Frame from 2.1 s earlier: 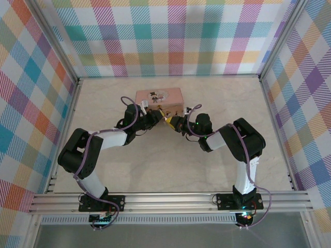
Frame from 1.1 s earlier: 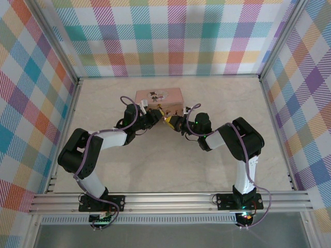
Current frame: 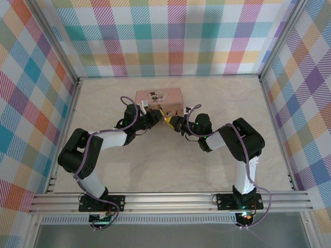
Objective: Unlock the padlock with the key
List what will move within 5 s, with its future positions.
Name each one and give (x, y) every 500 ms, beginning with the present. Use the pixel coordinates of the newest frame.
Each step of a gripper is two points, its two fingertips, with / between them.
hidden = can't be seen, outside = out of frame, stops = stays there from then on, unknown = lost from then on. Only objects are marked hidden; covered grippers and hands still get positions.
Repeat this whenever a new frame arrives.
pink box with cartoon couple: (159, 103) (158, 102) (152, 100) (151, 100) (151, 100) (152, 101) (152, 102) (153, 102) (161, 104) (169, 107) (170, 107)
small blue padlock: (163, 116) (161, 112) (157, 108) (156, 106) (155, 105) (155, 104) (154, 103) (156, 106) (164, 115) (169, 121) (169, 122)
small silver key: (165, 120) (163, 117) (160, 113) (159, 110) (159, 109) (158, 107) (158, 106) (160, 109) (167, 119) (172, 125) hidden
robot's left gripper: (163, 115)/(164, 114) (162, 112)/(162, 111) (159, 109)/(159, 108) (158, 108)/(158, 107) (157, 106)/(157, 105) (155, 105)/(155, 104) (156, 104)/(156, 104) (156, 104)/(156, 104) (165, 117)/(165, 117) (170, 123)/(171, 123) (171, 124)/(171, 123)
robot's right gripper: (166, 120)/(166, 120) (164, 116)/(164, 116) (161, 112)/(161, 112) (161, 109)/(161, 110) (160, 108)/(160, 108) (157, 106)/(157, 106) (157, 105)/(157, 106) (157, 106)/(157, 106) (168, 121)/(169, 123) (175, 130)/(179, 130) (172, 128)/(178, 125)

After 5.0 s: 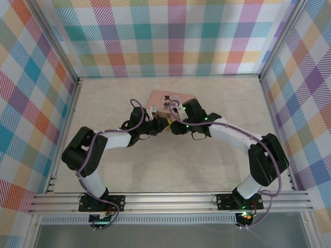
pink box with cartoon couple: (170, 107) (171, 108) (170, 108) (170, 109) (170, 112) (171, 114) (170, 114) (170, 114) (171, 114) (173, 114) (174, 115)
robot's left gripper: (171, 124)/(171, 123) (171, 123)/(171, 123) (171, 123)/(171, 123) (169, 125)/(172, 123) (161, 133)/(165, 129) (147, 126)/(153, 121) (141, 111)/(150, 105) (146, 112)/(154, 106) (147, 111)/(155, 106) (149, 111)/(157, 106) (151, 112)/(158, 106)
robot's right gripper: (172, 128)/(178, 125) (169, 129)/(175, 125) (169, 129)/(174, 126) (171, 128)/(171, 128) (170, 138)/(171, 138) (170, 140)/(171, 139) (172, 141)/(172, 140) (173, 140)/(173, 140) (173, 138)/(174, 138) (171, 134)/(171, 134) (162, 132)/(162, 131)

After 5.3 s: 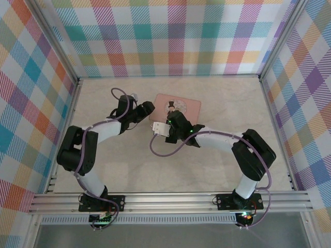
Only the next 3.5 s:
robot's left gripper: (145, 113)/(153, 107) (139, 122)/(147, 116) (135, 127)/(143, 121) (136, 129)/(145, 122) (136, 130)/(145, 123) (130, 127)/(144, 120) (101, 115)/(119, 110) (98, 124)/(116, 120)
robot's right gripper: (162, 131)/(162, 131) (164, 142)/(164, 141) (168, 162)/(168, 162) (168, 165)/(168, 164) (167, 160)/(170, 152) (175, 133)/(190, 122) (228, 107)/(248, 111) (227, 122)/(245, 125)

